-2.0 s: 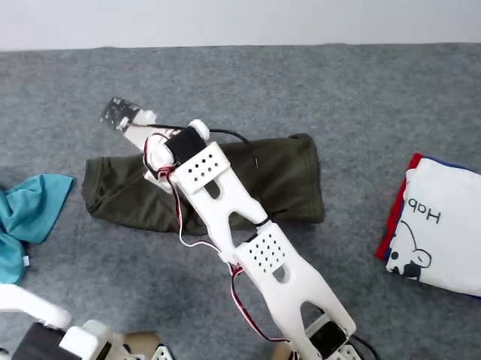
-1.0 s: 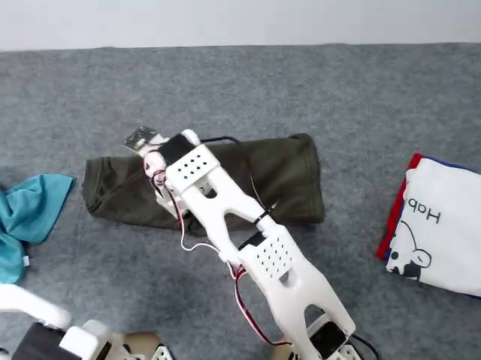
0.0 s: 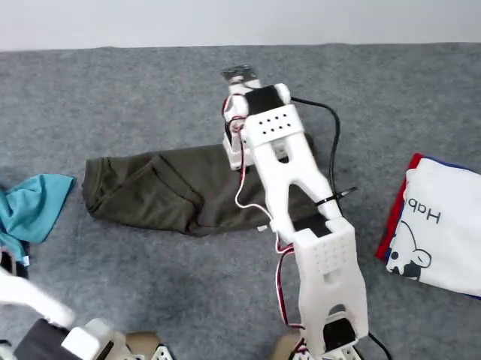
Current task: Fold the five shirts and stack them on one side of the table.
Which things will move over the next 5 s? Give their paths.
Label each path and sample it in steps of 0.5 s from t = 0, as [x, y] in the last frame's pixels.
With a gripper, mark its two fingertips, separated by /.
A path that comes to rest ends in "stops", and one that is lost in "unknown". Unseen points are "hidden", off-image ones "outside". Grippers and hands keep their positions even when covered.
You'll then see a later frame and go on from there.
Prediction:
dark olive green shirt: [207, 185] [207, 185] [207, 185] [207, 185] [227, 184] [259, 182] [236, 184] [217, 185] [205, 185] stops
left gripper: [6, 263]/[14, 264] [18, 253]/[26, 255] [30, 243]/[38, 246] [31, 244]/[39, 247] [32, 245]/[39, 247] [32, 245]/[39, 247] [33, 245]/[40, 247] [33, 245]/[41, 247] [33, 245]/[41, 247] [39, 244]/[46, 247] [46, 244]/[54, 247]
right gripper: [255, 166]/[265, 163] [274, 169]/[291, 166] [293, 173]/[317, 169] [292, 178]/[304, 176] [314, 178]/[321, 177] [351, 174]/[358, 175] [280, 180]/[286, 179] [224, 186]/[230, 182] [190, 192]/[196, 187] [196, 191]/[202, 186] [211, 188]/[217, 184]

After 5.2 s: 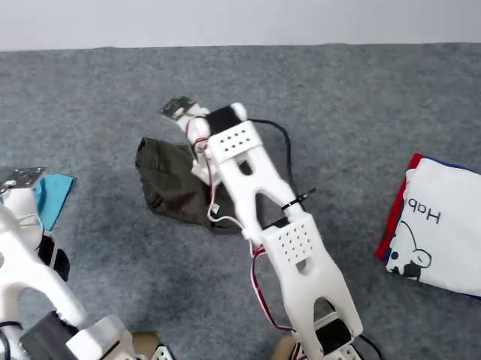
left gripper: [49, 244]/[56, 247] [29, 238]/[36, 241] [9, 232]/[16, 234] outside outside outside outside outside outside outside outside
right gripper: [217, 187]/[223, 183] [195, 197]/[201, 193] [173, 208]/[179, 202] [170, 207]/[180, 197] [169, 218]/[181, 205] [184, 199]/[196, 188] [225, 180]/[239, 171] [243, 185]/[258, 176] [240, 192]/[255, 184] [237, 200]/[252, 192] [241, 203]/[256, 195]

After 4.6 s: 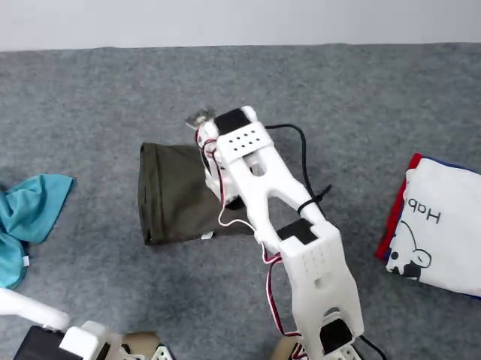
dark olive green shirt: [201, 191] [202, 192] [202, 193] [202, 193] [211, 197] [227, 196] [243, 183] [237, 169] stops
right gripper: [237, 202]/[252, 193] [242, 203]/[257, 195] [239, 191]/[256, 185] [232, 186]/[250, 182] [243, 192]/[256, 189] [262, 188]/[268, 184] [277, 161]/[280, 154] [268, 147]/[272, 139] [269, 145]/[280, 140] [273, 145]/[292, 144] [258, 155]/[281, 155]

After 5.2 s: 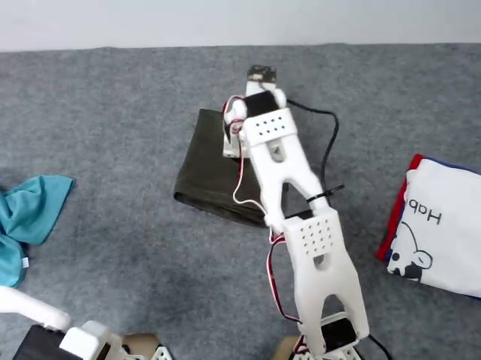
dark olive green shirt: [235, 166] [235, 165] [244, 166] [275, 170] [334, 179] [381, 192] [415, 208] [432, 217] [421, 216] [429, 222] [441, 230]
right gripper: [247, 161]/[270, 161] [240, 169]/[250, 169] [252, 167]/[260, 167] [279, 165]/[287, 165] [337, 177]/[345, 177] [387, 193]/[395, 193] [423, 205]/[430, 205] [440, 211]/[447, 212] [429, 210]/[437, 210] [440, 216]/[447, 217] [455, 225]/[463, 226]

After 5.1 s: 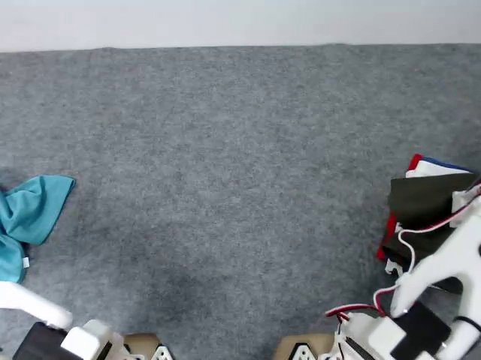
dark olive green shirt: [443, 232] [444, 242] stops
right gripper: [458, 227]/[466, 227] [460, 227]/[477, 229] [427, 214]/[446, 211] [413, 205]/[430, 200] [408, 203]/[423, 198] [403, 201]/[416, 196] [416, 199]/[428, 193] [386, 196]/[399, 190] [385, 190]/[397, 184] [394, 194]/[407, 188] [405, 200]/[418, 193]

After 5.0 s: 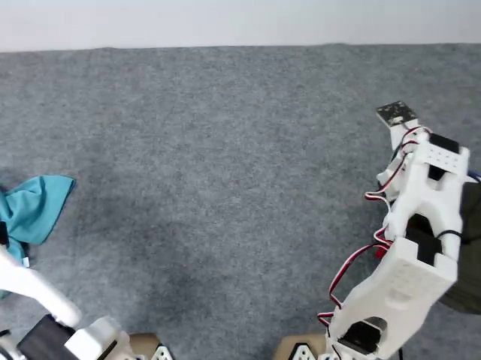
dark olive green shirt: [446, 243] [451, 241] [455, 240] [455, 238] [455, 237] [454, 236] [454, 235] [453, 235] [453, 235] [452, 235] [449, 234]
right gripper: [405, 200]/[418, 193] [423, 195]/[435, 189] [437, 187]/[449, 182] [444, 180]/[457, 175] [444, 177]/[457, 173] [458, 187]/[470, 184] [469, 194]/[479, 193] [471, 198]/[479, 197] outside outside [434, 188]/[446, 186]

